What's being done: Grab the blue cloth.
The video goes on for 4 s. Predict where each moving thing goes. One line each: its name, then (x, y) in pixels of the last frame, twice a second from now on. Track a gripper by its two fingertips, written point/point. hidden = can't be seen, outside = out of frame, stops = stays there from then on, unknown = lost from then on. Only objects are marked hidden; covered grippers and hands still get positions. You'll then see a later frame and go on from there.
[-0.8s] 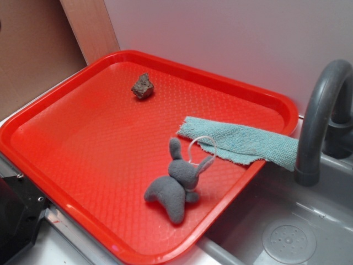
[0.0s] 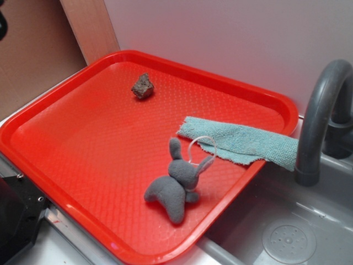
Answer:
light blue cloth: (242, 143) (242, 143) (242, 143) (242, 143) (245, 144) (248, 145) (204, 121) (148, 86) (113, 55)
gray plush bunny: (176, 185) (176, 185) (176, 185) (177, 185) (187, 180) (192, 177) (188, 181) (180, 187) (171, 194)
robot's right gripper: outside (37, 12)/(44, 28) (118, 13)/(110, 39) (181, 88)/(164, 119) (208, 125)/(200, 156) (219, 126)/(215, 152) (186, 122)/(186, 134) (117, 73)/(123, 79) (64, 32)/(74, 33)

